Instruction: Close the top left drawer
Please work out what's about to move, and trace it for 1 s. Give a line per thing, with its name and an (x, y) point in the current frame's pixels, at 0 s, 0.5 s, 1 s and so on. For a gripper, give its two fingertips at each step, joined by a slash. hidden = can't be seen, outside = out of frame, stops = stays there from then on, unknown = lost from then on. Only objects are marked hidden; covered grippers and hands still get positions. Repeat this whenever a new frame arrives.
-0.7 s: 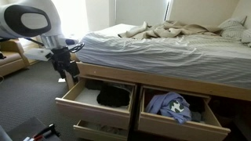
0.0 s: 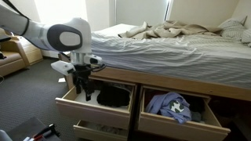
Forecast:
gripper: (89, 98)/(80, 93) (101, 113)/(92, 104) (105, 118)/(102, 110)

